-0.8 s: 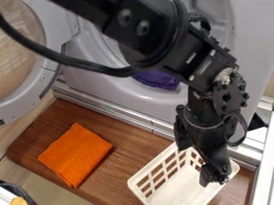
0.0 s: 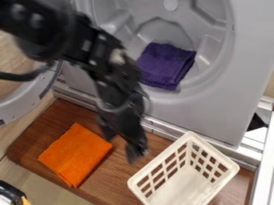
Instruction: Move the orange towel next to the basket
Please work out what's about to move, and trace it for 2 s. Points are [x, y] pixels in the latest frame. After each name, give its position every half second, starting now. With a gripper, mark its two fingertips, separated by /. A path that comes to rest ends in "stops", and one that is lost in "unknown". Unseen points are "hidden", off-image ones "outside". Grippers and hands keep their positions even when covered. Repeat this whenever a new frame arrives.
orange towel: [75, 155] [75, 155] [75, 155] [76, 155] [95, 161]
black robot gripper: [109, 141]/[131, 163] [72, 141]/[96, 155] [59, 151]/[83, 162] [56, 157]/[80, 167] [76, 162]/[100, 175]

